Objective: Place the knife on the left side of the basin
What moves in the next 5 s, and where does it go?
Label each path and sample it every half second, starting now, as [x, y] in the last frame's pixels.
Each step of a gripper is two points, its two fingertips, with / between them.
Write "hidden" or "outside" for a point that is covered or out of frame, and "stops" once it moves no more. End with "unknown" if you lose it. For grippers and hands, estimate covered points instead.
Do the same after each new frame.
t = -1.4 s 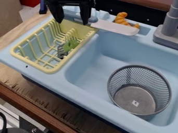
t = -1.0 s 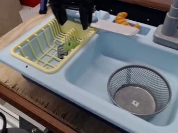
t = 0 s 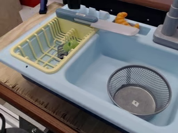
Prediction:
toy knife with blue handle: [97, 23] [97, 23] [97, 22] [95, 18] [93, 6] [88, 15] [92, 39] [103, 42] [104, 51] [106, 57] [106, 59]
black robot gripper: [73, 3]/[74, 9] [78, 13]/[75, 21] [78, 19]/[76, 26] [77, 19]/[75, 25] [72, 12]/[74, 18] [72, 27]/[79, 32] [78, 51]/[89, 55] [90, 56]/[103, 59] [92, 66]/[105, 69] [93, 73]/[109, 74] [87, 66]/[113, 67]

